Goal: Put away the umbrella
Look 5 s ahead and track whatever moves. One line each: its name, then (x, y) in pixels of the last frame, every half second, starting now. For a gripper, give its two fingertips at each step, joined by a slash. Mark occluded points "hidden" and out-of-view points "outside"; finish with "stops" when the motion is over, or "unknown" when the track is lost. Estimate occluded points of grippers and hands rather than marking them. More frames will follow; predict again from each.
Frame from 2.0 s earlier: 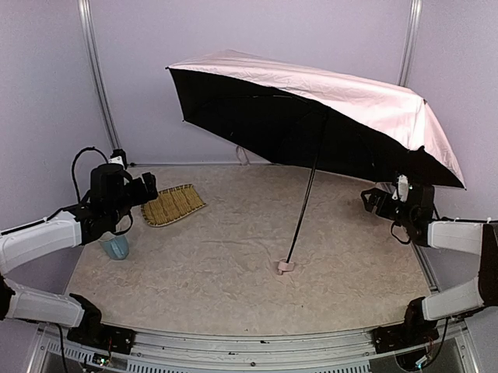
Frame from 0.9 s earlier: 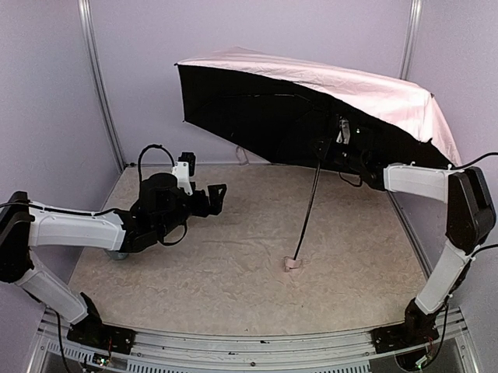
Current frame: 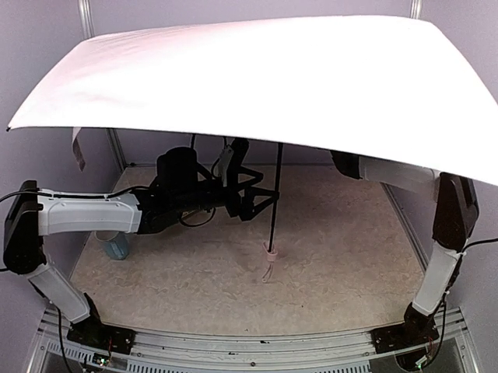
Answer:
pink umbrella with black lining: (276, 97) (274, 108) (274, 91) (280, 89) (287, 89) (293, 91) (293, 90) (292, 88) (292, 89) (286, 87) (289, 97)
left gripper: (263, 176)/(279, 194) (277, 189)/(282, 194) (276, 189)/(279, 192) (271, 183)/(275, 187) (267, 183)/(272, 186) (267, 184)/(272, 187) (274, 188)/(278, 191) (284, 193)/(287, 196) (290, 198)/(292, 201) (270, 178)/(275, 181) (263, 183)/(269, 185)

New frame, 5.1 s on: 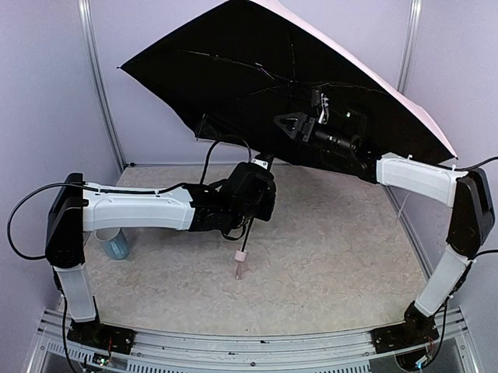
pink umbrella with black lining: (289, 99) (289, 105) (284, 104) (279, 95) (269, 114) (270, 126) (282, 98) (276, 122) (276, 126) (281, 120) (292, 99)
left gripper: (263, 184)/(268, 186) (263, 189)/(268, 191) (263, 192)/(270, 196) (274, 198)/(288, 212) (278, 194)/(285, 207) (283, 200)/(286, 204) (278, 186)/(282, 189) (264, 197)/(271, 200) (264, 200)/(270, 203) (263, 202)/(272, 207) (259, 202)/(274, 212)
right gripper: (274, 120)/(277, 117) (276, 140)/(279, 137) (272, 135)/(275, 132) (272, 123)/(275, 120) (271, 127)/(274, 124) (271, 129)/(274, 126) (275, 127)/(278, 124) (281, 144)/(284, 141) (277, 142)/(280, 139) (276, 135)/(279, 132) (287, 120)/(291, 117)

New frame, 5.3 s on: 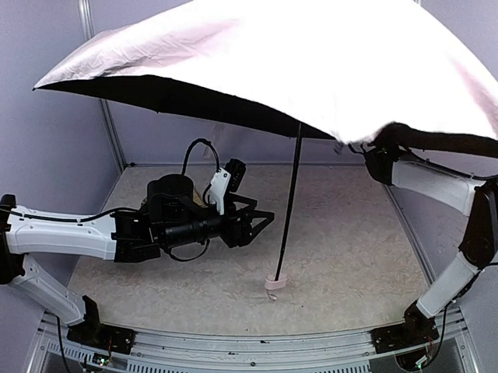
pink umbrella with black lining: (300, 85) (302, 143) (299, 173) (291, 144) (288, 130) (297, 149) (300, 148) (301, 120) (301, 105) (303, 105) (305, 94)
left gripper: (257, 202)/(275, 215) (281, 210)/(294, 225) (299, 219)/(303, 224) (291, 213)/(297, 217) (288, 214)/(294, 217) (296, 222)/(300, 226) (304, 229)/(307, 233) (308, 232)/(311, 235) (309, 231)/(311, 235) (310, 233)/(312, 236) (312, 229)/(314, 233)
right gripper: (294, 111)/(298, 108) (306, 142)/(310, 139) (306, 157)/(310, 154) (299, 151)/(303, 148) (296, 146)/(300, 143) (300, 146)/(304, 143) (305, 143)/(310, 139) (308, 130)/(317, 126) (309, 122)/(321, 117) (312, 118)/(325, 114) (313, 124)/(327, 120)

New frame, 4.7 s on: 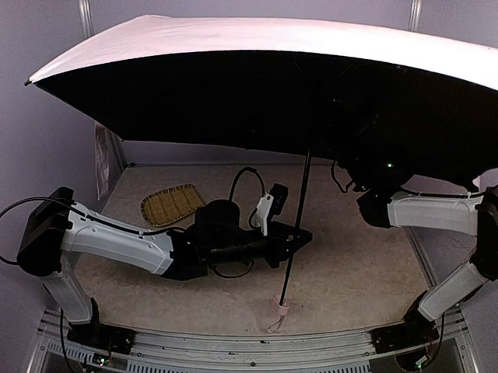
pink umbrella with black lining: (305, 105) (305, 86) (313, 89) (316, 90) (317, 91) (319, 92) (318, 92) (311, 81) (299, 70) (291, 70) (302, 83)
left gripper: (310, 234)/(313, 237) (314, 225)/(315, 229) (317, 232)/(318, 237) (317, 234)/(319, 238) (317, 235)/(318, 239) (317, 235)/(318, 239) (316, 234)/(318, 239) (314, 232)/(316, 237) (314, 230)/(315, 235) (314, 225)/(315, 231) (318, 218)/(319, 223)
right gripper: (313, 117)/(327, 113) (313, 130)/(327, 126) (317, 103)/(326, 96) (318, 107)/(326, 101) (318, 109)/(327, 101) (320, 108)/(327, 101) (319, 107)/(327, 100) (327, 112)/(334, 105) (334, 119)/(344, 113) (332, 128)/(345, 121) (330, 135)/(345, 127)

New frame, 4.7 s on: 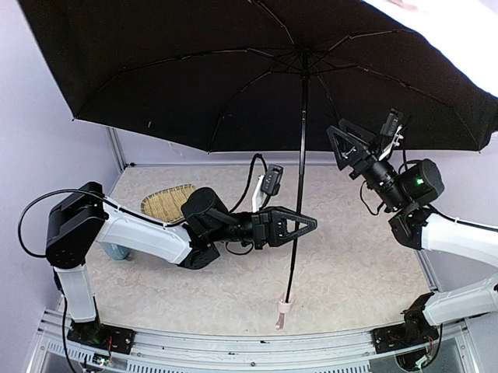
pink umbrella with black lining: (296, 76) (305, 86) (308, 91) (306, 93) (304, 95) (304, 97) (303, 98) (301, 99) (299, 101) (296, 106) (295, 124)
left gripper: (316, 221)/(317, 226) (319, 216)/(320, 221) (319, 215)/(319, 219) (316, 213)/(317, 218) (315, 214)/(315, 218) (313, 215)/(314, 219) (312, 215)/(313, 220) (312, 215)/(312, 220) (310, 214)/(311, 218) (309, 212)/(310, 217) (308, 216)/(309, 221)
right gripper: (328, 129)/(342, 120) (331, 139)/(346, 131) (327, 125)/(337, 120) (324, 112)/(329, 109) (319, 108)/(322, 105) (313, 105)/(316, 102) (309, 103)/(312, 100) (306, 102)/(309, 99) (303, 104)/(307, 101) (301, 108)/(305, 105) (308, 117)/(316, 111)

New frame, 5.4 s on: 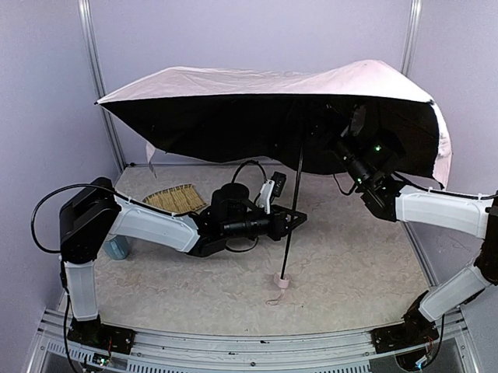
pink umbrella with black lining: (293, 128) (301, 123) (309, 118) (318, 123) (336, 135) (354, 147) (369, 154) (355, 160) (330, 166) (308, 179) (289, 198)
left gripper: (305, 214)/(307, 218) (304, 212)/(307, 216) (303, 210)/(306, 214) (298, 214)/(302, 220) (288, 229)/(295, 239) (270, 234)/(279, 248) (203, 190)/(210, 196) (212, 144)/(217, 151) (249, 98)/(251, 107) (268, 93)/(269, 102) (272, 125)/(274, 130)
right gripper: (310, 113)/(325, 104) (312, 120)/(324, 112) (313, 126)/(322, 119) (318, 127)/(327, 120) (334, 127)/(341, 121) (349, 127)/(356, 122) (365, 130)/(372, 124) (355, 129)/(362, 123) (336, 126)/(343, 121) (320, 137)/(326, 132) (307, 159)/(313, 154)

